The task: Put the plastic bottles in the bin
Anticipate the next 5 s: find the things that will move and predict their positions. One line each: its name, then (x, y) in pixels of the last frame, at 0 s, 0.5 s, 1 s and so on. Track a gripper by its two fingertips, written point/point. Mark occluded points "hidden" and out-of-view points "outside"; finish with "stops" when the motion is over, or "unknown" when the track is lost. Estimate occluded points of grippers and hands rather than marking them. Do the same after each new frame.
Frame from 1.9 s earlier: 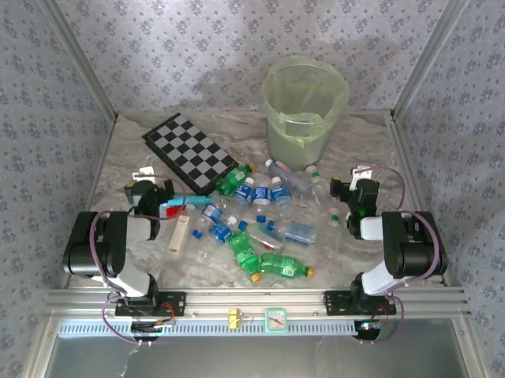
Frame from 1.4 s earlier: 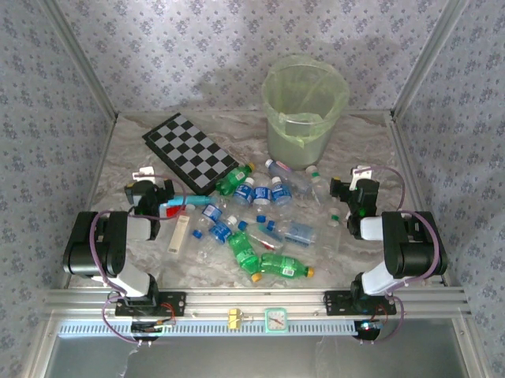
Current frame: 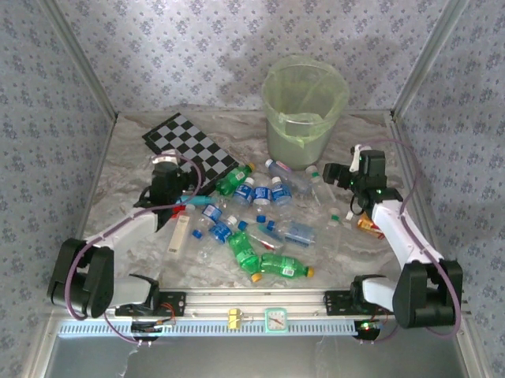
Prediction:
clear bottle with white cap and green band: (320, 187) (320, 187) (318, 187) (327, 174) (363, 143) (341, 68) (298, 74) hidden hidden hidden hidden
robot's left gripper: (172, 173)/(198, 166) (177, 177)/(201, 167) (176, 179)/(200, 169) (174, 179)/(197, 168) (156, 180)/(176, 164) (152, 187)/(172, 171) (148, 191)/(171, 177) (148, 192)/(171, 179) (148, 194)/(172, 181) (143, 207)/(166, 190) (154, 228)/(179, 213)
robot's right gripper: (329, 169)/(355, 173) (314, 186)/(336, 187) (309, 191)/(329, 189) (317, 181)/(332, 181) (356, 154)/(370, 161) (341, 59)/(357, 63) (285, 74)/(301, 73) (282, 99)/(298, 95) (278, 92)/(307, 85) (300, 90)/(334, 86) (316, 149)/(348, 149)

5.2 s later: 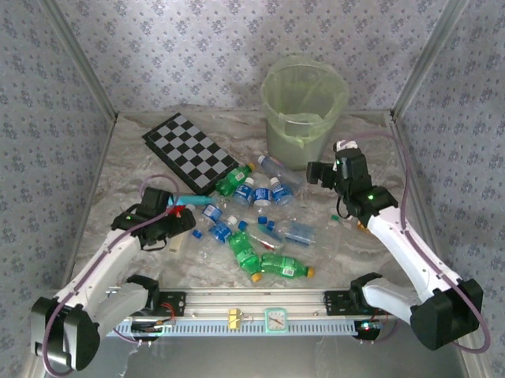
clear bottle with beige label: (181, 233) (181, 233) (179, 233) (177, 214) (214, 180) (241, 174) (244, 173) (263, 137) (283, 101) (321, 68) (297, 90)
robot's left gripper: (162, 233)/(189, 221) (166, 249)/(190, 240) (170, 249)/(186, 244) (177, 225)/(191, 219) (212, 197)/(224, 195) (237, 191)/(249, 193) (240, 191)/(252, 194) (220, 183)/(245, 187) (176, 188)/(200, 180) (175, 202)/(197, 191) (177, 204)/(199, 192)
robot's right gripper: (314, 165)/(344, 167) (308, 161)/(336, 164) (307, 163)/(336, 166) (297, 166)/(324, 165) (265, 169)/(286, 164) (242, 172)/(258, 168) (239, 170)/(249, 168) (248, 162)/(256, 160) (280, 94)/(291, 92) (318, 59)/(333, 60) (292, 86)/(306, 86)

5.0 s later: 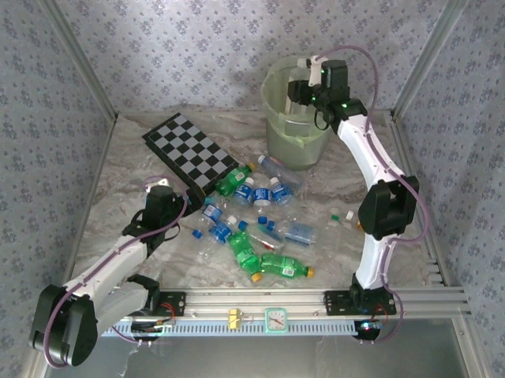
clear bottle with beige label: (297, 90) (290, 107) hidden hidden hidden hidden hidden hidden hidden hidden hidden
bottle with red and gold label: (370, 224) (370, 224) (370, 224) (370, 224) (370, 224) (370, 224) (371, 223) (371, 201) (371, 165) (351, 129) (317, 94)
robot's left gripper: (177, 204)/(199, 192) (178, 203)/(199, 192) (184, 199)/(206, 190) (200, 190)/(224, 185) (205, 185)/(228, 181) (203, 187)/(227, 183) (198, 187)/(222, 183) (194, 187)/(219, 183) (178, 191)/(203, 183) (173, 196)/(197, 185) (170, 199)/(195, 188)
robot's right gripper: (293, 86)/(306, 85) (281, 91)/(307, 87) (298, 89)/(330, 87) (336, 153)/(368, 162) (360, 207)/(383, 229) (366, 210)/(377, 237) (364, 212)/(368, 230) (364, 215)/(367, 229) (358, 173)/(364, 187) (347, 91)/(359, 100) (299, 73)/(314, 75)

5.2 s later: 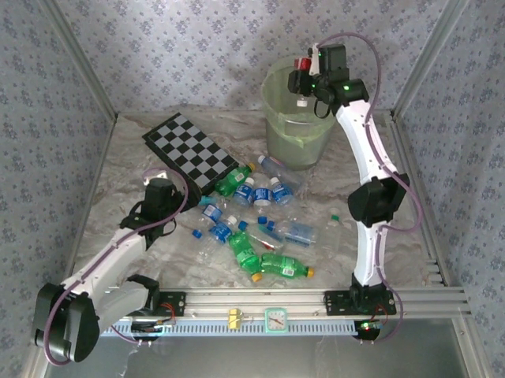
bottle with red and gold label: (303, 80) (299, 91) hidden hidden hidden hidden hidden hidden hidden hidden hidden
blue-label bottle with white cap: (217, 237) (217, 237) (217, 237) (217, 237) (217, 237) (217, 237) (217, 237) (215, 236) (213, 225) (222, 201) (238, 185)
robot's left gripper: (169, 200)/(193, 189) (168, 200)/(192, 190) (168, 202)/(193, 191) (175, 203)/(198, 193) (185, 214)/(210, 209) (198, 234)/(222, 235) (198, 242)/(221, 246) (200, 244)/(218, 248) (202, 237)/(217, 240) (217, 202)/(231, 203) (233, 190)/(246, 193)
robot's right gripper: (294, 80)/(309, 82) (290, 95)/(306, 95) (285, 86)/(313, 87) (294, 104)/(326, 102) (287, 180)/(314, 179) (283, 183)/(309, 184) (279, 178)/(304, 179) (277, 177)/(302, 178) (276, 176)/(302, 177) (259, 174)/(279, 173) (244, 173)/(258, 171)

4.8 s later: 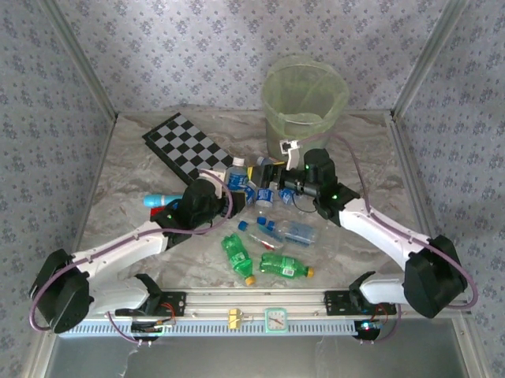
blue-label bottle with white cap: (234, 187) (243, 181) (245, 182) (265, 159) (290, 111) (297, 96) (294, 107) hidden hidden hidden hidden
robot's left gripper: (229, 192)/(243, 194) (239, 187)/(252, 191) (241, 188)/(255, 193) (222, 179)/(247, 184) (179, 202)/(203, 192) (178, 212)/(199, 199) (180, 215)/(202, 203) (181, 216)/(203, 204) (184, 213)/(206, 199) (201, 202)/(224, 190) (216, 198)/(240, 191)
robot's right gripper: (249, 170)/(265, 168) (238, 176)/(251, 173) (239, 175)/(247, 173) (257, 157)/(268, 154) (283, 97)/(298, 92) (294, 69)/(310, 67) (287, 91)/(302, 89) (282, 79)/(310, 77) (284, 106)/(315, 99) (303, 188)/(332, 192) (321, 226)/(345, 238)

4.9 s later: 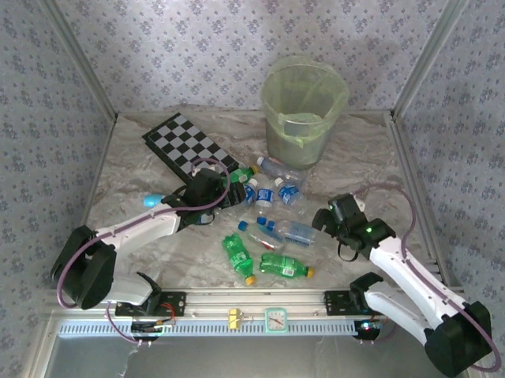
clear bottle with green cap: (331, 237) (331, 237) (331, 235) (335, 213) (329, 118) (310, 76) hidden hidden hidden hidden hidden
robot's left gripper: (216, 198)/(240, 190) (215, 198)/(239, 191) (212, 197)/(236, 190) (205, 199)/(229, 191) (192, 202)/(216, 192) (188, 206)/(212, 196) (186, 208)/(209, 197) (185, 209)/(208, 197) (185, 209)/(208, 197) (181, 217)/(201, 199) (185, 224)/(202, 202)
robot's right gripper: (321, 220)/(347, 232) (321, 227)/(340, 240) (326, 227)/(340, 236) (327, 209)/(340, 215) (323, 118)/(339, 121) (302, 67)/(317, 68) (289, 91)/(302, 90) (283, 89)/(307, 88) (284, 88)/(312, 84) (280, 151)/(307, 144) (274, 168)/(300, 164)

